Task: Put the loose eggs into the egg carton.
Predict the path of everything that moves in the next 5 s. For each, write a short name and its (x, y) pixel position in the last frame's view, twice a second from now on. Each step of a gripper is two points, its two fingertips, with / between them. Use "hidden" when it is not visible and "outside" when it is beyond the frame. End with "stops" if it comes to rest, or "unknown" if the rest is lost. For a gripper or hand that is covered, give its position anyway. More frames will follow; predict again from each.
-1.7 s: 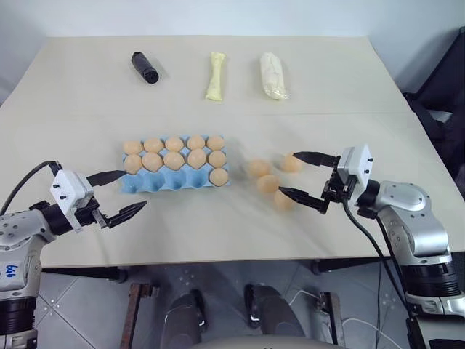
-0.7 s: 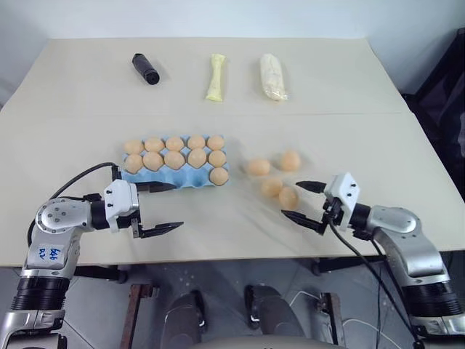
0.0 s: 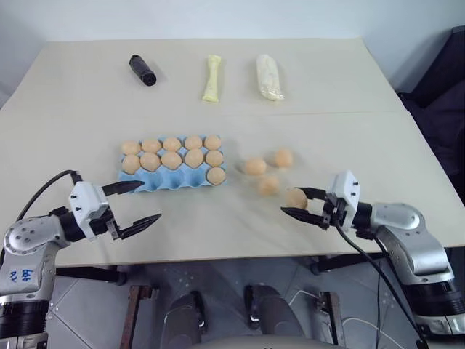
brown egg: (296, 198) (243, 188) (191, 177) (195, 177) (195, 177) (195, 177) (193, 177) (192, 177) hidden (196, 177) (195, 177)
brown egg: (283, 158) (282, 158) (280, 159) (284, 159) (284, 159) (287, 158) (249, 151) (192, 156) (169, 175) (173, 177) (173, 177)
left gripper: (145, 182)/(161, 214) (134, 183)/(155, 211) (124, 184)/(148, 209) (161, 176)/(180, 205) (174, 174)/(191, 205) (168, 175)/(185, 205) (132, 177)/(156, 201) (99, 179)/(129, 196) (111, 180)/(140, 199) (140, 181)/(164, 205) (150, 182)/(171, 208)
right gripper: (294, 188)/(280, 208) (240, 168)/(228, 195) (186, 148)/(175, 182) (302, 144)/(280, 171) (308, 142)/(285, 163) (297, 145)/(278, 160) (254, 141)/(238, 156) (193, 143)/(181, 163) (196, 155)/(184, 183) (249, 154)/(236, 184) (260, 162)/(248, 191)

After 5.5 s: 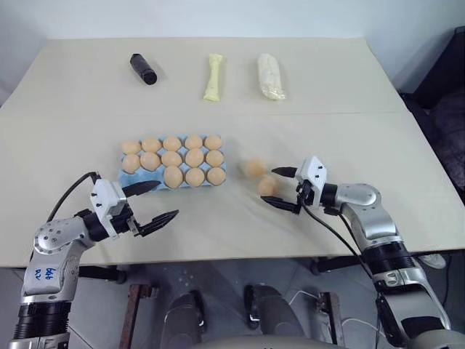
brown egg: (267, 186) (226, 175) (193, 172) (174, 176) (154, 180) (149, 181) (150, 180) (150, 180) (149, 181) stops
brown egg: (254, 168) hidden hidden hidden (254, 169) (252, 168) (255, 165) (253, 165) (244, 157) (170, 156) (150, 160)
left gripper: (161, 182)/(179, 211) (117, 187)/(144, 206) (103, 188)/(133, 203) (116, 187)/(143, 205) (129, 186)/(154, 206) (151, 181)/(173, 207) (163, 178)/(182, 205) (160, 178)/(179, 204) (131, 175)/(157, 198) (85, 192)/(117, 202) (79, 195)/(113, 203)
right gripper: (271, 170)/(260, 197) (226, 161)/(217, 186) (208, 154)/(198, 182) (213, 151)/(202, 181) (218, 149)/(206, 181) (252, 156)/(238, 186) (270, 154)/(254, 180) (260, 156)/(247, 174) (250, 152)/(239, 167) (178, 149)/(167, 169) (149, 145)/(139, 173)

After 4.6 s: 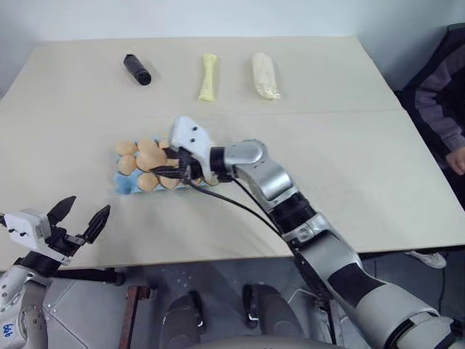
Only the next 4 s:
brown egg: (190, 177) (190, 177) (190, 177) (193, 176) (195, 176) (200, 175) stops
brown egg: (169, 177) (169, 177) (169, 177) (171, 177) (174, 176) (178, 175) stops
brown egg: (147, 182) (146, 181) (145, 181) (148, 180) (152, 180) (157, 178) stops
brown egg: (153, 158) (150, 160) (147, 162) (150, 161) (155, 161) (152, 161) (113, 176) (123, 176) (135, 176)
left gripper: (76, 196)/(110, 204) (80, 194)/(114, 202) (84, 193)/(118, 200) (114, 170)/(145, 182) (147, 145)/(174, 161) (155, 145)/(174, 157) (119, 159)/(138, 169) (122, 155)/(145, 168) (114, 161)/(140, 183)
right gripper: (161, 149)/(150, 170) (145, 144)/(136, 174) (129, 140)/(122, 177) (178, 150)/(170, 186) (240, 167)/(232, 200) (242, 169)/(232, 201) (240, 170)/(230, 203) (238, 171)/(229, 205) (254, 159)/(242, 192)

